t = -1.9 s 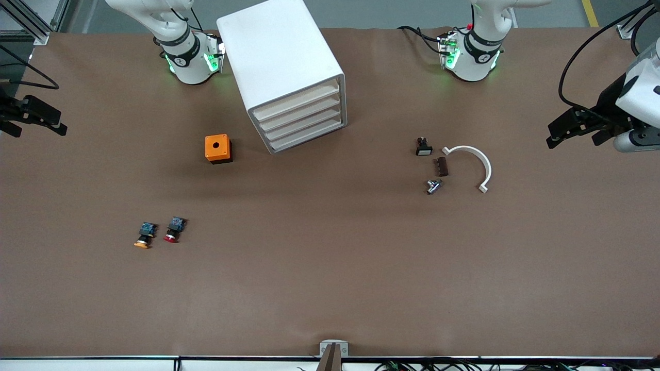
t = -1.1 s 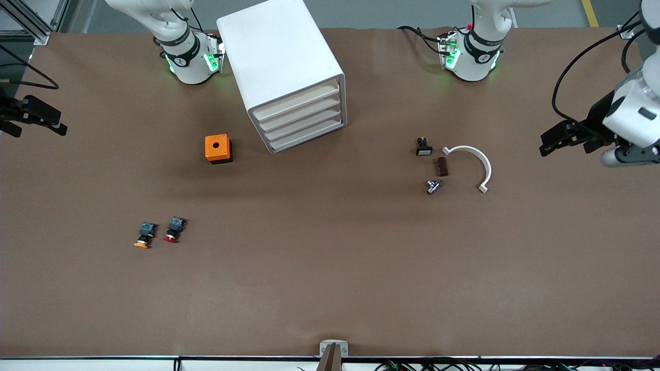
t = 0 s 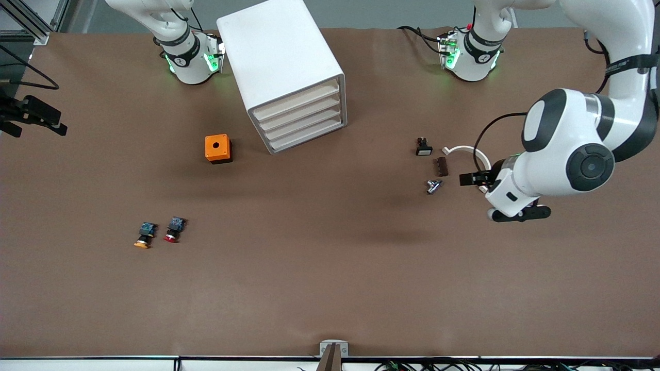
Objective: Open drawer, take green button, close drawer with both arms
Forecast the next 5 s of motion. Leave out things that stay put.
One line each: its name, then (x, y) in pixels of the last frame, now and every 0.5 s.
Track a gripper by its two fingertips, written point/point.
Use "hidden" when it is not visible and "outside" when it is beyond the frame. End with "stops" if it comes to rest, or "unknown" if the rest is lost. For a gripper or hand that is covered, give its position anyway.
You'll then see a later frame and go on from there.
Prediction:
white drawer: (292, 99) (292, 99) (292, 99) (292, 99) (292, 99) (292, 99) (292, 99) (292, 99) (292, 99) (293, 103) (297, 112)
robot's left gripper: (463, 180)/(496, 177) (401, 180)/(428, 165) (369, 186)/(383, 160) (349, 169)/(354, 144) (340, 154)/(340, 134) (332, 130)/(332, 120) (328, 123)/(329, 114) (326, 109)/(326, 103) (326, 107)/(326, 105) (326, 110)/(326, 109) (329, 128)/(329, 126)
robot's right gripper: (21, 133)/(64, 132) (21, 133)/(64, 132) (22, 133)/(64, 132) (22, 133)/(64, 132) (22, 133)/(64, 132) (22, 133)/(64, 132) (22, 133)/(64, 132) (22, 133)/(64, 132) (20, 133)/(62, 131) (24, 134)/(65, 133) (52, 162)/(89, 161)

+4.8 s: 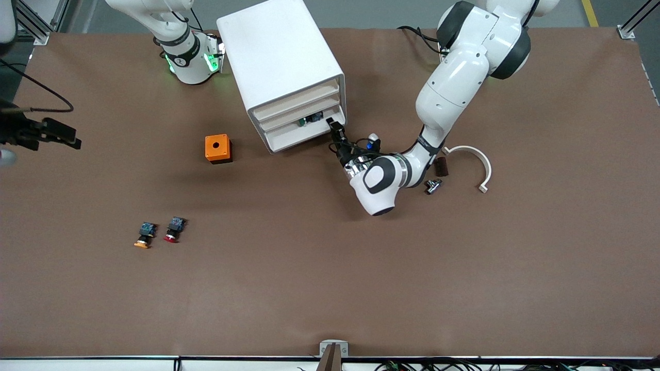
white drawer: (294, 105) (301, 120) (307, 135) stops
green push button: (311, 117) (317, 132) (323, 146) (324, 149) (325, 149) (325, 149) (325, 149) (325, 149) (325, 149) (322, 149) (282, 178)
robot's left gripper: (328, 120)/(327, 118) (333, 139)/(333, 137) (338, 153)/(337, 151) (341, 162)/(341, 154) (343, 179)/(349, 158) (345, 191)/(359, 166) (346, 205)/(364, 183) (363, 221)/(384, 202) (382, 231)/(407, 214) (375, 230)/(401, 214) (364, 225)/(390, 211)
robot's right gripper: (39, 146)/(78, 145) (57, 164)/(93, 167) (127, 151)/(157, 167) (215, 135)/(240, 157) (294, 127)/(315, 148) (314, 136)/(331, 157) (315, 138)/(330, 160) (320, 139)/(334, 159) (326, 144)/(333, 153) (319, 144)/(327, 154) (275, 175)/(287, 182)

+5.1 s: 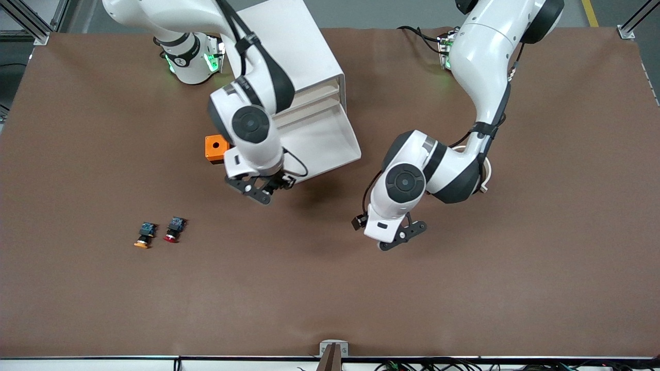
white drawer: (308, 139) (308, 139) (308, 139) (308, 139) (305, 130) (299, 116) (296, 109) (294, 104) (292, 99) stops
green push button: (275, 182) (242, 201) (208, 219) (193, 231) (200, 231) stops
robot's left gripper: (361, 223)/(388, 210) (340, 210)/(365, 196) (328, 199)/(352, 187) (314, 185)/(339, 174) (307, 173)/(332, 164) (299, 159)/(324, 150) (290, 148)/(314, 138) (285, 140)/(309, 129) (285, 139)/(308, 129) (286, 151)/(310, 140) (329, 177)/(357, 161)
robot's right gripper: (268, 180)/(279, 186) (221, 203)/(234, 206) (181, 223)/(194, 224) (192, 225)/(204, 226) (198, 225)/(209, 227) (195, 224)/(214, 228) (175, 220)/(203, 224) (85, 207)/(119, 209) (40, 183)/(79, 185) (32, 172)/(73, 172) (33, 172)/(73, 173)

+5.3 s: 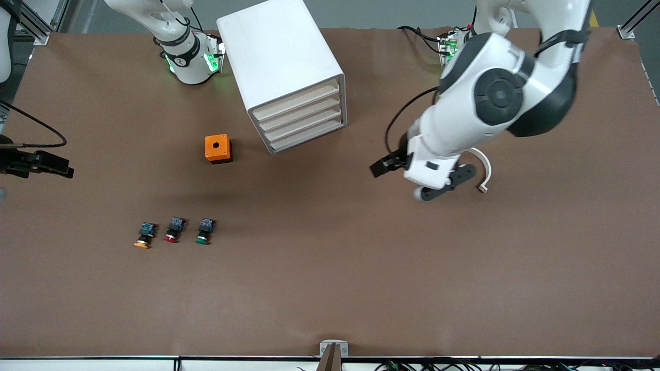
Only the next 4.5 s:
robot's left gripper: (378, 172)/(409, 156) (464, 169)/(500, 159) (491, 171)/(528, 163) (520, 164)/(558, 158) (544, 152)/(583, 149) (538, 144)/(577, 142) (553, 148)/(594, 145) (565, 150)/(608, 147) stops
robot's right gripper: (28, 173)/(70, 174) (6, 156)/(49, 158) (7, 133)/(49, 134) (16, 127)/(58, 126) (13, 122)/(57, 121) (12, 119)/(55, 118) (9, 117)/(53, 116) (2, 118)/(48, 118) stops

